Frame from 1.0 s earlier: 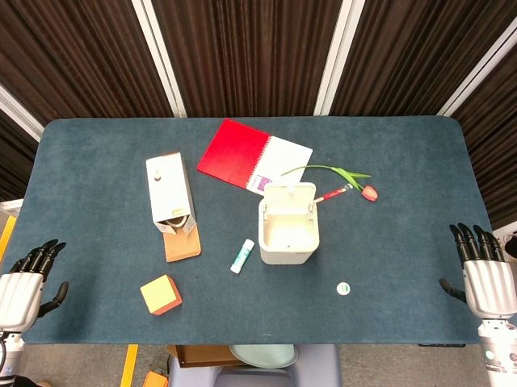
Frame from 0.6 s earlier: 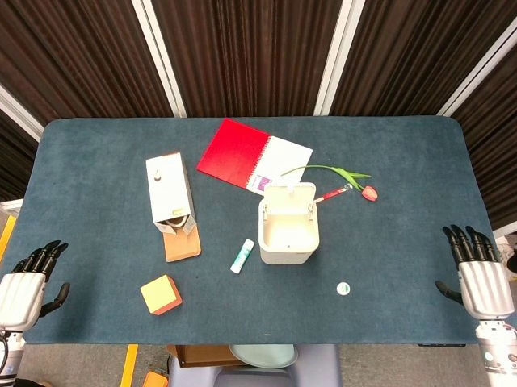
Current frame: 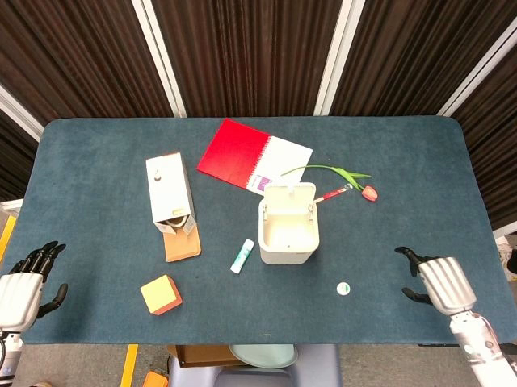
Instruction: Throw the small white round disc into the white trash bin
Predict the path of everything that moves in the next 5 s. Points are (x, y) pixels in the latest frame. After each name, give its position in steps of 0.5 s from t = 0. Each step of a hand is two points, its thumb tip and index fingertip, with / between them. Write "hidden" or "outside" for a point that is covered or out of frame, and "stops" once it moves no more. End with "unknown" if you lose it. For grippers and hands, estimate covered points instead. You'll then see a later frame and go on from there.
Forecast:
small white round disc: (343, 289) (343, 289) (343, 289) (343, 289) (342, 288) (344, 283) (352, 272) (348, 245) (317, 224) (306, 224) hidden
right robot hand: (404, 290)/(397, 250) (371, 296)/(359, 265) (355, 299)/(341, 273) (348, 299)/(337, 279) (344, 296)/(337, 280) (346, 291)/(340, 275) (354, 280)/(349, 264) (349, 253)/(345, 235) (318, 233)/(314, 215) (309, 234)/(301, 210) (349, 230)/(343, 193)

